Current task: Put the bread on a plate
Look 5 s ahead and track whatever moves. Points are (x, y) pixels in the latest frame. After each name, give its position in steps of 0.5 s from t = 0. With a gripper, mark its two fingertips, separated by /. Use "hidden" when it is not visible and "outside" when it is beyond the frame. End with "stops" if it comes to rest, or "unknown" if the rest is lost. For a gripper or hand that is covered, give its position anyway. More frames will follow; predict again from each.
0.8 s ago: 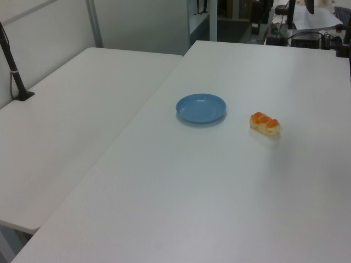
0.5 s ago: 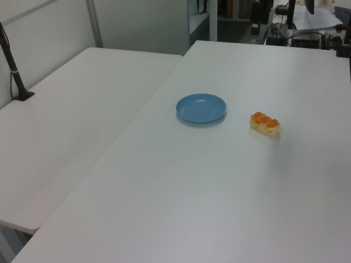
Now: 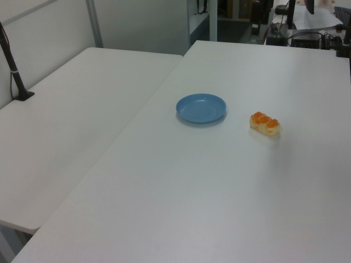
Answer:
gripper: (264, 24)/(255, 34) (264, 25)/(255, 35) (264, 29)/(256, 39) (265, 29)/(256, 39) (264, 30)/(256, 39) (264, 29)/(255, 39) (264, 29)/(255, 39) (266, 27)/(257, 37) (270, 59)/(256, 69) (269, 94)/(252, 105) (269, 102)/(252, 112)

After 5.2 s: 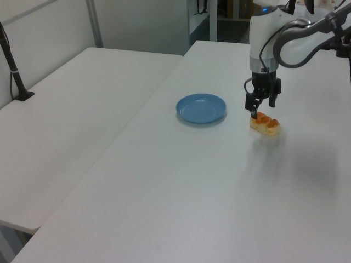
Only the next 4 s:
golden bread roll: (265, 124) (265, 124) (264, 119) (240, 96) (212, 83) (208, 97) (209, 104) stops
gripper: (271, 107)/(255, 118) (275, 114)/(259, 126) (271, 123)/(264, 129) (244, 94)/(239, 97) (212, 84)/(208, 86) (211, 103)/(209, 104) (215, 92)/(200, 101) (247, 29)/(231, 40) (276, 15)/(267, 26)

